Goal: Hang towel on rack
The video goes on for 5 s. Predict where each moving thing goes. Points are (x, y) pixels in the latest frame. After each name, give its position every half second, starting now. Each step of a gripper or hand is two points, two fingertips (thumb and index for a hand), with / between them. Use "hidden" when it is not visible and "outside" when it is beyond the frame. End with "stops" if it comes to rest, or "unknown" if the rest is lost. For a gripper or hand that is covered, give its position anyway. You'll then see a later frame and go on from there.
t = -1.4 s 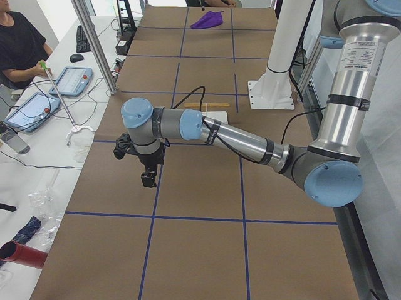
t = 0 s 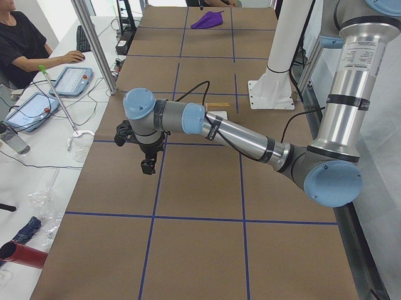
purple towel: (209, 21) (209, 21) (209, 21) (209, 21) (208, 21) (204, 22) (202, 29) (200, 37) (201, 44) (205, 50) (209, 55)
seated person's hand: (79, 54)/(85, 57) (79, 54)/(85, 57) (79, 54)/(85, 57) (75, 53)/(80, 55) (73, 52)/(78, 53) (78, 54)/(84, 56) (79, 54)/(85, 56) (79, 54)/(85, 56) (78, 49)/(84, 51) (78, 41)/(84, 41) (77, 32)/(83, 31)
robot's left gripper: (153, 172)/(161, 152) (152, 173)/(161, 152) (152, 173)/(161, 153) (152, 173)/(161, 152) (152, 172)/(161, 152) (152, 172)/(161, 151) (153, 162)/(160, 141) (155, 135)/(157, 114) (163, 111)/(163, 92) (172, 89)/(172, 71) (188, 76)/(185, 59)
robot's right gripper: (201, 10)/(200, 5) (200, 13)/(196, 8) (198, 18)/(193, 14) (201, 22)/(197, 19) (203, 23)/(200, 21) (198, 20)/(198, 19) (197, 6)/(197, 6) (196, 15)/(196, 15) (203, 35)/(203, 34) (206, 42)/(206, 42) (208, 43)/(208, 43)

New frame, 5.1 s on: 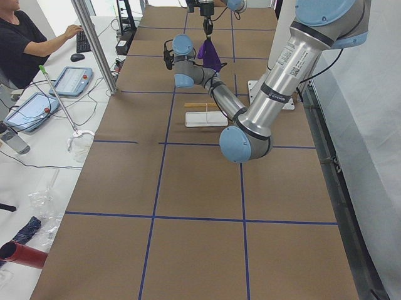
purple towel: (210, 57) (210, 58) (209, 59) (207, 66) (204, 75) (201, 85) (201, 94) (202, 104) (205, 109) (206, 112) (206, 113)
seated person's hand: (76, 29)/(83, 28) (78, 40)/(84, 41) (79, 51)/(85, 53) (78, 54)/(84, 56) (77, 53)/(82, 55) (75, 52)/(80, 53) (60, 57)/(66, 62) (43, 64)/(50, 73) stops
robot's left gripper: (190, 73)/(187, 57) (193, 67)/(189, 51) (198, 63)/(194, 49) (198, 60)/(196, 53) (197, 57)/(197, 56) (200, 63)/(199, 63) (202, 84)/(202, 84) (205, 110)/(205, 110) (203, 120)/(203, 118) (197, 136)/(196, 119) (177, 160)/(179, 141)
robot's right gripper: (208, 43)/(208, 43) (209, 44)/(209, 44) (207, 46)/(207, 46) (207, 46)/(207, 46) (206, 46)/(206, 46) (209, 40)/(206, 39) (208, 38)/(205, 36) (207, 38)/(205, 36) (207, 38)/(204, 36) (203, 36)/(202, 32) (195, 27)/(195, 22)

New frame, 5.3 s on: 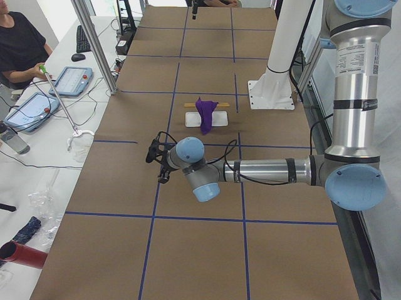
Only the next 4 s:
robot's left gripper: (160, 176)/(167, 157) (148, 196)/(158, 178) (148, 195)/(159, 177) (157, 203)/(168, 183) (167, 205)/(175, 184) (171, 204)/(178, 182) (171, 204)/(178, 182) (171, 204)/(178, 183) (165, 203)/(174, 182)
robot's right gripper: (193, 20)/(193, 15) (198, 10)/(196, 3) (201, 4)/outside (202, 3)/outside (204, 4)/outside (209, 6)/(207, 1) stops

